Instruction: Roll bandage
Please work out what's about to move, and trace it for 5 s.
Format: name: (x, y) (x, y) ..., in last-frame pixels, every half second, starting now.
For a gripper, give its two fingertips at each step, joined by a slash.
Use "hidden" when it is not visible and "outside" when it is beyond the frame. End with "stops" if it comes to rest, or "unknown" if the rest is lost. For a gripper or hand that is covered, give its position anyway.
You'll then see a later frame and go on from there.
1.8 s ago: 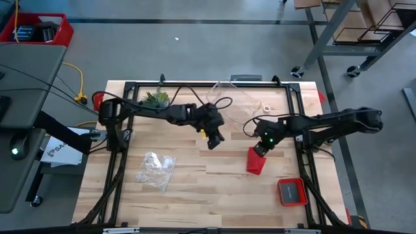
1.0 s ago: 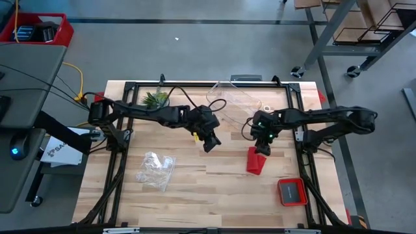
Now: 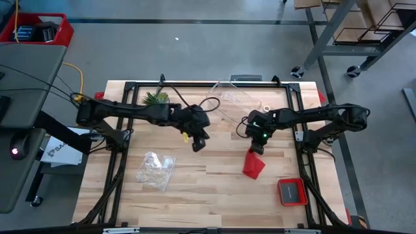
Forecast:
red bandage: (253, 164) (239, 164) (221, 165) (219, 162) (216, 160) stops
robot's left gripper: (209, 137)/(209, 137) (190, 143)/(190, 143) (186, 152)/(186, 152) (186, 151)/(186, 151) (188, 147)/(188, 147) (197, 158)/(197, 158) (204, 159)/(204, 159) (209, 158)/(209, 158) (214, 157)/(214, 157) (213, 157)/(213, 157) (195, 159)/(195, 159)
robot's right gripper: (250, 152)/(250, 152) (237, 150)/(237, 150) (218, 152)/(218, 152) (211, 150)/(212, 148) (226, 152)/(228, 148) (230, 152)/(230, 152) (227, 154)/(227, 154) (220, 153)/(220, 153) (219, 155)/(219, 155) (223, 154)/(223, 154) (230, 153)/(230, 153)

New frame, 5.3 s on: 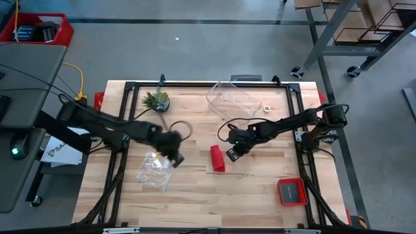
clear plastic zip bag: (156, 171) (156, 171) (156, 171) (154, 171) (154, 170) (180, 139) (196, 134) (212, 129) (219, 127) stops
robot's left gripper: (178, 156)/(178, 157) (164, 167)/(171, 170) (166, 166)/(173, 170) (163, 167)/(170, 171) (167, 168)/(167, 168) (182, 134)/(182, 134) (200, 121)/(200, 121) (214, 121)/(214, 121) (216, 122)/(216, 122) (219, 122)/(219, 122) (212, 128)/(212, 128)
robot's right gripper: (234, 154)/(234, 154) (235, 152)/(235, 152) (235, 151)/(235, 151) (235, 151)/(235, 151) (235, 150)/(235, 150) (227, 137)/(227, 137) (232, 143)/(232, 142) (221, 127)/(223, 126) (220, 129)/(222, 128) (223, 127)/(226, 127) (228, 127)/(228, 127)

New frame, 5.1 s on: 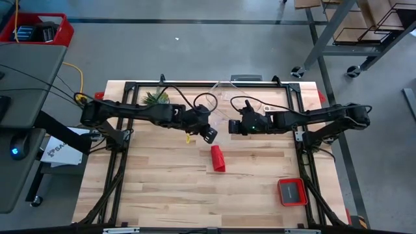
red bandage: (218, 159) (218, 159) (218, 159) (218, 159) (218, 159) (219, 157) (220, 148) (223, 128) (226, 108) (228, 100) (230, 98)
clear plastic zip bag: (220, 127) (209, 126) (198, 125) (188, 122) (185, 119) (185, 120) (192, 121) (212, 122) (231, 123) (236, 119) (225, 118)
robot's left gripper: (211, 129)/(211, 129) (204, 130)/(204, 130) (200, 125)/(200, 125) (188, 114)/(188, 114) (187, 110)/(187, 110) (185, 113)/(185, 113) (185, 114)/(185, 114) (187, 113)/(187, 113) (226, 118)/(226, 118) (227, 108)/(227, 108) (227, 106)/(227, 106)
robot's right gripper: (229, 128)/(229, 128) (229, 127)/(229, 127) (223, 127)/(225, 127) (222, 144)/(227, 142) (214, 154)/(219, 152) (212, 154)/(218, 151) (217, 153)/(219, 151) (231, 134)/(231, 133) (230, 90)/(231, 90) stops

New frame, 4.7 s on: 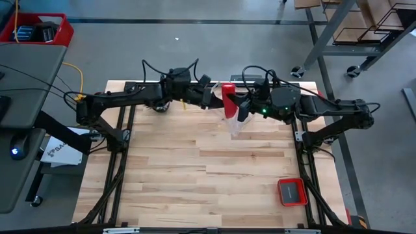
red bandage: (229, 101) (231, 96) (231, 86) (229, 86) (225, 82) (220, 73) (221, 75) (222, 80) (238, 76) (240, 88) (228, 108)
clear plastic zip bag: (235, 116) (219, 119) (223, 105) (222, 94) (223, 80) (222, 68) (221, 68) (220, 72) (237, 70) (239, 84) (227, 104)
robot's left gripper: (229, 106)/(229, 106) (222, 100)/(222, 100) (223, 86)/(223, 86) (223, 81)/(223, 81) (220, 67)/(220, 67) (215, 55)/(215, 55) (216, 58)/(216, 58) (217, 60)/(217, 60) (220, 72)/(220, 72) (207, 70)/(210, 72) (193, 85)/(192, 96)
robot's right gripper: (229, 94)/(230, 93) (232, 90)/(232, 90) (232, 81)/(233, 80) (230, 84)/(235, 78) (242, 78)/(247, 70) (237, 90)/(242, 81) (229, 83)/(238, 76) (230, 79)/(238, 74) (245, 71)/(245, 71) (247, 80)/(247, 80) (238, 88)/(238, 88)

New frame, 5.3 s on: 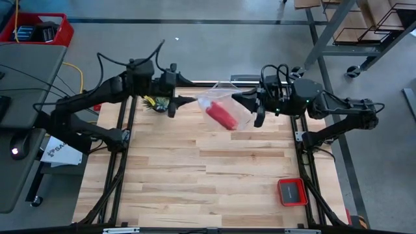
red bandage: (222, 116) (223, 113) (222, 114) (220, 115) (221, 114) (215, 117) (211, 114) (207, 111) (203, 109) (202, 112) (203, 117)
clear plastic zip bag: (223, 110) (222, 109) (221, 110) (220, 110) (222, 110) (218, 114) (213, 110) (208, 105) (203, 101) (204, 105) (204, 110)
robot's left gripper: (197, 85)/(197, 98) (196, 92)/(195, 105) (198, 92)/(197, 105) (201, 95)/(200, 107) (201, 97)/(200, 102) (197, 103)/(197, 103) (192, 91)/(192, 91) (186, 97)/(186, 97) (184, 97)/(184, 97) (187, 96)/(187, 96) (186, 101)/(186, 101)
robot's right gripper: (233, 94)/(233, 94) (232, 97)/(232, 97) (232, 99)/(232, 99) (228, 100)/(228, 100) (228, 100)/(228, 100) (228, 105)/(228, 105) (229, 110)/(231, 103) (225, 107)/(228, 98) (224, 116)/(225, 106) (221, 115)/(221, 114) (225, 120)/(225, 120)

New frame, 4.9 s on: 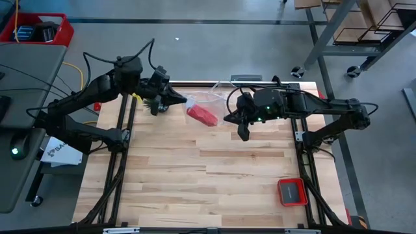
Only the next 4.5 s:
red bandage: (202, 115) (201, 110) (218, 104) (227, 103) (223, 103) (224, 103) (225, 106) (233, 117) stops
clear plastic zip bag: (205, 109) (203, 107) (221, 102) (231, 102) (228, 103) (228, 103) (229, 105) (237, 115) stops
clear plastic container: (233, 104) (233, 104) (233, 104) (233, 104) (233, 104) (233, 104) (236, 106) (243, 113) stops
robot's left gripper: (187, 99)/(187, 99) (182, 104)/(182, 104) (213, 97)/(213, 97) (224, 93)/(224, 94) (217, 84)/(220, 89) (211, 81)/(211, 81) (213, 89)/(213, 89) (213, 113)/(213, 113) (207, 117)/(207, 117) (202, 99)/(202, 99)
robot's right gripper: (224, 119)/(224, 119) (229, 125)/(229, 125) (245, 110)/(245, 110) (249, 110)/(249, 110) (249, 109)/(249, 109) (244, 110)/(244, 110) (241, 111)/(241, 111) (243, 111)/(243, 111) (267, 117)/(267, 117) (256, 105)/(256, 105)

